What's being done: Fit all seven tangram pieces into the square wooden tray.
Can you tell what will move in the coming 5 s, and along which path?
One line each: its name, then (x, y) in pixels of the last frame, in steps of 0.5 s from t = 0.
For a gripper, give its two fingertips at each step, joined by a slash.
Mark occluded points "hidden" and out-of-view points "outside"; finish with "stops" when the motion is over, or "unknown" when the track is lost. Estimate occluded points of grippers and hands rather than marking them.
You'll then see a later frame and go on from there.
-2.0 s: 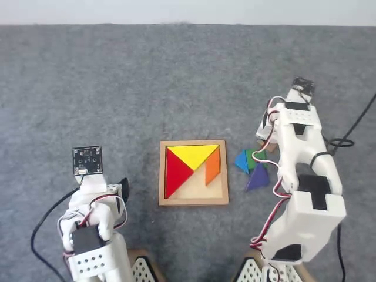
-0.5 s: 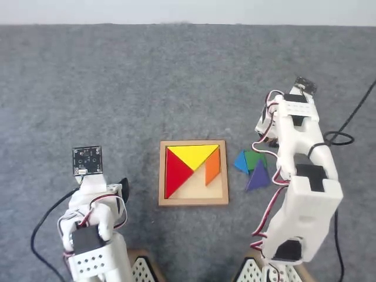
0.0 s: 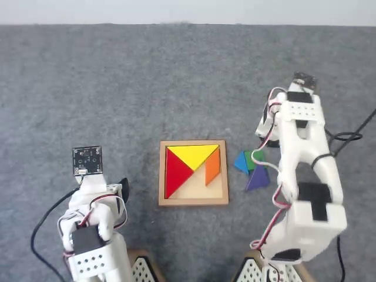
tan small triangle: hidden (276, 139) (276, 139) (263, 140) (249, 141) (224, 154) (200, 174) stops
right gripper: (271, 142)/(287, 146) (274, 133)/(287, 142) (272, 130)/(285, 139) (258, 131)/(271, 138) (244, 131)/(258, 136) (218, 145)/(232, 147) (191, 164)/(207, 165) (201, 156)/(217, 159) (232, 139)/(248, 136) (241, 146)/(259, 142) (250, 153)/(270, 147)

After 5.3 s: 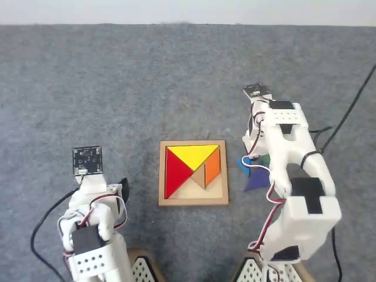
green square: (263, 157) (270, 163) (271, 159) (272, 154) (272, 150) hidden hidden hidden hidden hidden hidden
purple triangle: (258, 179) (258, 180) (259, 180) (259, 180) (259, 179) hidden (257, 172) (257, 172) (257, 172) hidden (256, 173)
right gripper: (256, 157)/(276, 150) (264, 163)/(284, 160) (264, 157)/(284, 157) (263, 151)/(284, 154) (264, 146)/(285, 149) (212, 174)/(231, 164) (191, 193)/(206, 178) (192, 197)/(206, 181) (193, 198)/(207, 182) (199, 189)/(214, 174) (194, 199)/(208, 184)

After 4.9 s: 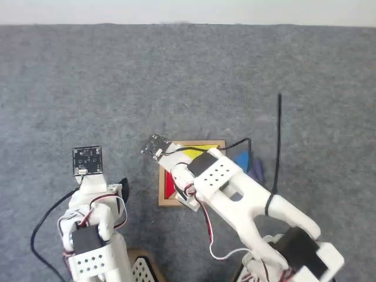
right gripper: (194, 200)/(209, 184) (193, 196)/(208, 180) (194, 199)/(209, 183) (196, 197)/(211, 181) (203, 190)/(220, 174) (215, 182)/(233, 169) (240, 179)/(261, 173) (251, 175)/(272, 171) (257, 171)/(278, 168) (253, 174)/(274, 173) (246, 179)/(267, 179)

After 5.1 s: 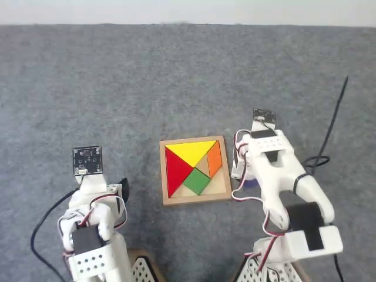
purple triangle: (256, 177) (259, 177) (263, 173) (261, 172) (254, 169) (238, 172) (220, 179) (219, 179) (219, 179) (219, 179) hidden
right gripper: (244, 180)/(266, 180) (252, 177)/(272, 176) (256, 171)/(273, 164) (254, 165)/(269, 159) (249, 163)/(264, 160) (232, 164)/(248, 164) (213, 171)/(228, 171) (216, 179)/(231, 176) (219, 187)/(233, 181) (214, 190)/(228, 182) (201, 182)/(216, 173)

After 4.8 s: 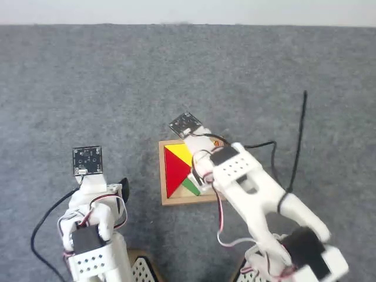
right gripper: (204, 187)/(218, 178) (197, 174)/(212, 165) (210, 173)/(225, 165) (219, 174)/(235, 167) (218, 179)/(233, 172) (220, 182)/(235, 174) (222, 183)/(237, 176) (224, 184)/(240, 177) (239, 175)/(256, 170) (236, 165)/(254, 162) (236, 163)/(254, 161)

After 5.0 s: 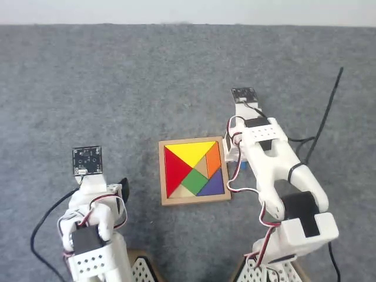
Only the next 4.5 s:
right gripper: (236, 163)/(254, 161) (236, 165)/(254, 163) (238, 166)/(254, 164) (238, 161)/(255, 159) (235, 161)/(250, 156) (233, 163)/(246, 157) (233, 164)/(245, 157) (223, 170)/(234, 161) (198, 186)/(204, 174) (183, 198)/(184, 185)

